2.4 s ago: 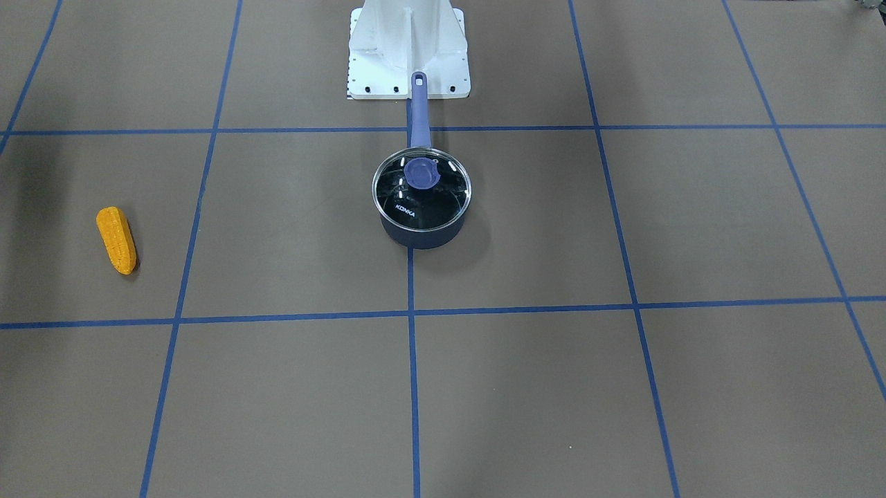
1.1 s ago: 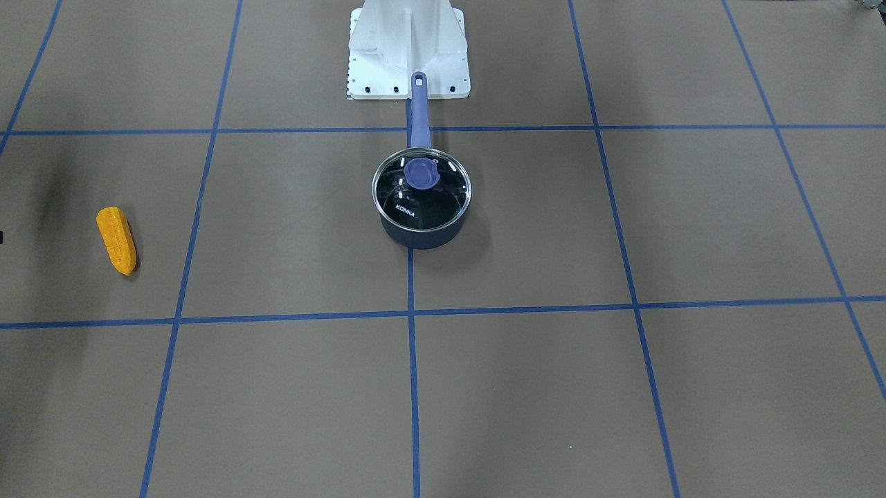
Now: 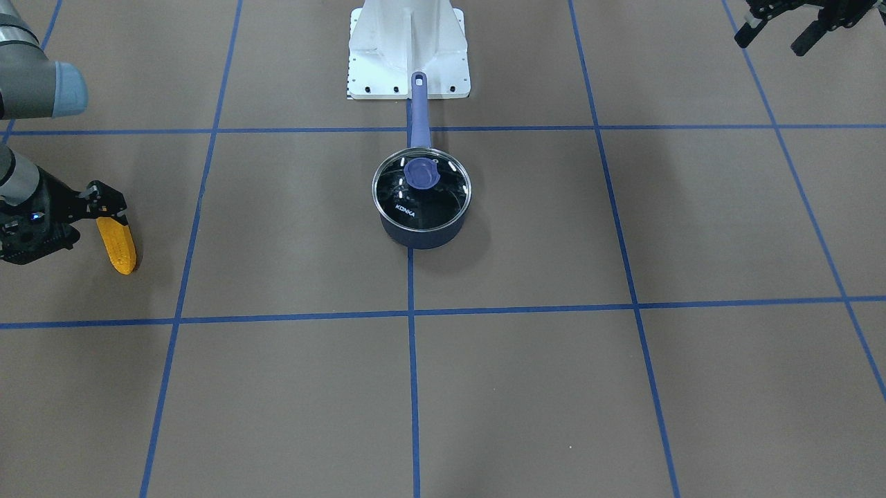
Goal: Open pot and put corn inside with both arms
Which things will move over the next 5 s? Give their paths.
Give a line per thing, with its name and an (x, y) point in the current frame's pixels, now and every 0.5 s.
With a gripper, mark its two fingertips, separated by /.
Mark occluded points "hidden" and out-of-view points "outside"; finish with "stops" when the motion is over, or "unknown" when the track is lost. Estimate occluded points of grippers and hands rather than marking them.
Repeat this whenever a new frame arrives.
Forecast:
yellow corn cob: (116, 239) (116, 239) (120, 239) (129, 239) (138, 239) (142, 248) (145, 253) stops
robot's left gripper: (793, 53)/(740, 45) (739, 60)/(686, 55) (701, 62)/(648, 59) (693, 64)/(641, 61) (667, 68)/(614, 66) (577, 95)/(524, 97) (522, 124)/(468, 130) (479, 150)/(427, 156) (449, 168)/(398, 176) (444, 174)/(395, 183) (443, 174)/(394, 182)
robot's right gripper: (125, 224)/(74, 246) (147, 225)/(97, 246) (147, 232)/(101, 252) (144, 237)/(124, 246) (153, 234)/(134, 244) (159, 245)/(138, 255) stops

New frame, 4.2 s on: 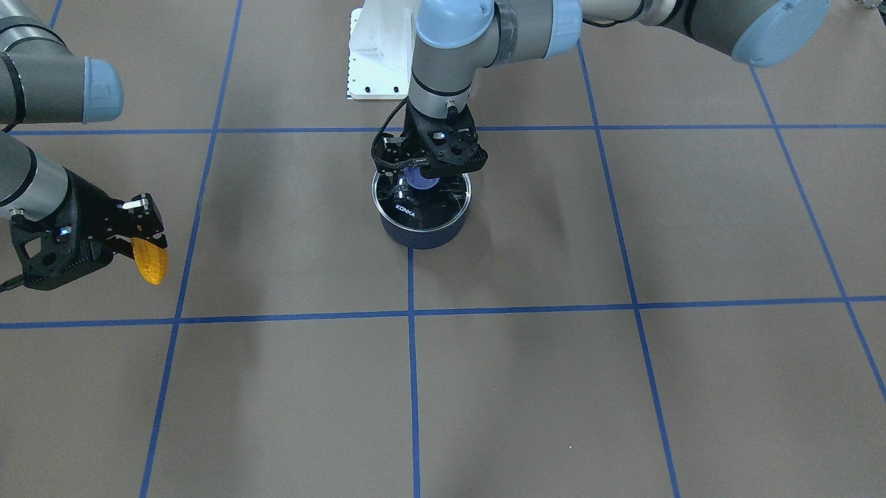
yellow corn cob: (147, 255) (147, 255) (147, 255) (149, 255) (158, 254) (194, 247) (239, 236) (304, 218) (346, 210) (378, 207) (409, 204)
glass lid with blue knob: (421, 190) (421, 190) (421, 189) (420, 184) (434, 177) (506, 163) (574, 159) (633, 177) (661, 188) (673, 195) (686, 202)
robot's left gripper: (445, 172)/(394, 180) (444, 174)/(395, 182) (441, 174)/(396, 182) (433, 178)/(403, 183) (442, 160)/(410, 164) (515, 137)/(483, 138) (595, 151)/(564, 148) (664, 173)/(634, 168) (693, 194)/(665, 187) (706, 198)/(678, 191) (707, 199)/(680, 193)
robot's right gripper: (165, 245)/(141, 255) (165, 246)/(141, 256) (165, 246)/(142, 256) (166, 247)/(143, 257) (171, 247)/(147, 257) (200, 244)/(175, 253) (258, 229)/(234, 236) (335, 210)/(311, 215) (383, 197)/(360, 202) (415, 197)/(393, 201) (431, 206)/(410, 211)

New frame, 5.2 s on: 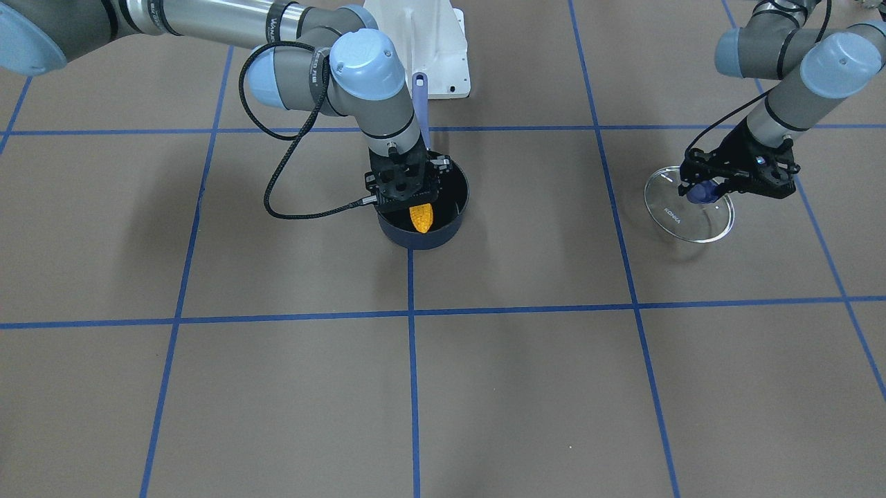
robot's left gripper: (708, 199)/(680, 193) (708, 204)/(681, 198) (708, 208)/(680, 203) (708, 210)/(681, 205) (715, 210)/(674, 203) (738, 191)/(695, 182) (818, 163)/(774, 148) outside/(853, 131) outside/(876, 136) outside/(881, 137) outside
robot's right gripper: (433, 205)/(411, 210) (447, 196)/(397, 207) (443, 197)/(391, 210) (442, 197)/(390, 210) (439, 198)/(387, 211) (402, 208)/(349, 222) (291, 242)/(235, 261) (137, 269)/(75, 291) outside outside outside

